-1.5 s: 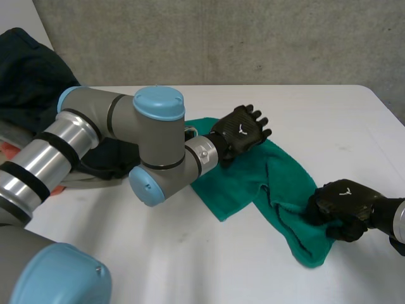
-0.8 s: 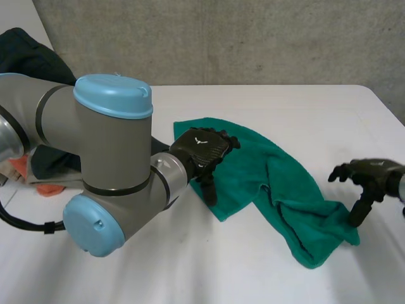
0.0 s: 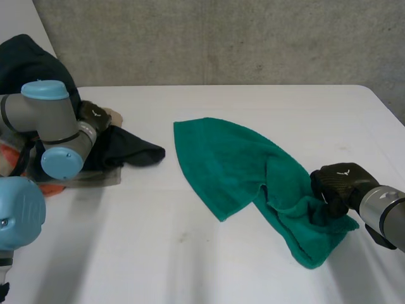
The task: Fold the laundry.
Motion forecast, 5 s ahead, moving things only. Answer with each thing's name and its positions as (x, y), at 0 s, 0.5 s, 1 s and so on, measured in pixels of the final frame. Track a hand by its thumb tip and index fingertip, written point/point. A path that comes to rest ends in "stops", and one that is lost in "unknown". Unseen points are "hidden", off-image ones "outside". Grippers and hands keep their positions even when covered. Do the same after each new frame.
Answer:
green towel: (259, 184) (256, 171) (253, 158) (255, 154) (265, 163) (275, 158) (274, 152) (228, 166) (214, 177) (200, 188) (202, 187)
dark garment: (54, 115) (54, 119) (53, 122) stops
beige garment: (70, 156) (65, 157) (60, 158) stops
orange cloth: (30, 170) (26, 171) (23, 172) stops
left robot hand: (104, 136)/(110, 122) (149, 166)/(158, 138) (194, 197)/(206, 154) (218, 212)/(231, 161) (208, 206)/(223, 155) (216, 209)/(230, 158) (249, 198)/(256, 182) (162, 146)/(170, 124) (148, 171)/(159, 141) (134, 196)/(149, 158) (140, 175)/(151, 150)
right robot hand: (329, 214)/(318, 198) (319, 166)/(307, 149) (309, 119)/(295, 100) (305, 85)/(292, 67) (311, 72)/(301, 58) (313, 38)/(306, 27) (310, 40)/(301, 29) (323, 137)/(311, 128) (305, 179)/(293, 165) (286, 221)/(275, 202) (293, 215)/(281, 197)

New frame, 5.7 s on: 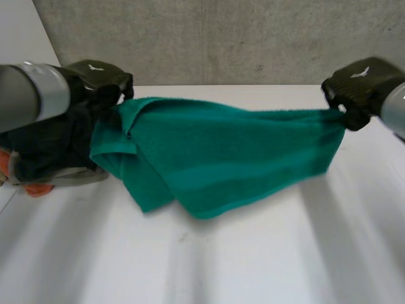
green towel: (214, 151) (220, 152) (227, 154) (237, 153) (240, 160) (242, 170) (243, 180) (249, 127) (242, 86) (237, 153) (237, 153)
left robot hand: (116, 120)/(128, 103) (129, 144)/(140, 128) (142, 168)/(151, 153) (136, 142)/(142, 127) (132, 150)/(140, 136) (129, 168)/(139, 155) (127, 187)/(138, 174) (121, 117)/(133, 103) (122, 82)/(132, 69) (129, 181)/(144, 162) (131, 180)/(145, 160)
right robot hand: (345, 123)/(333, 110) (329, 163)/(315, 147) (314, 203)/(296, 185) (331, 203)/(309, 170) (350, 206)/(328, 178) (369, 212)/(348, 192) (387, 217)/(368, 206) (387, 200)/(368, 191) outside (360, 182)/(348, 169) (361, 184)/(351, 171)

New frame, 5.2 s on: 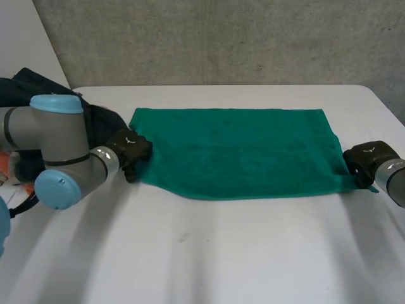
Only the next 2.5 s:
left robot hand: (132, 180)/(146, 160) (133, 182)/(148, 160) (134, 184)/(151, 161) (126, 184)/(142, 164) (118, 184)/(134, 168) (114, 184)/(128, 170)
right robot hand: (362, 185)/(352, 172) (364, 184)/(353, 172) (366, 183)/(354, 171) (368, 188)/(356, 176) (370, 193)/(358, 182) (371, 196)/(359, 185)

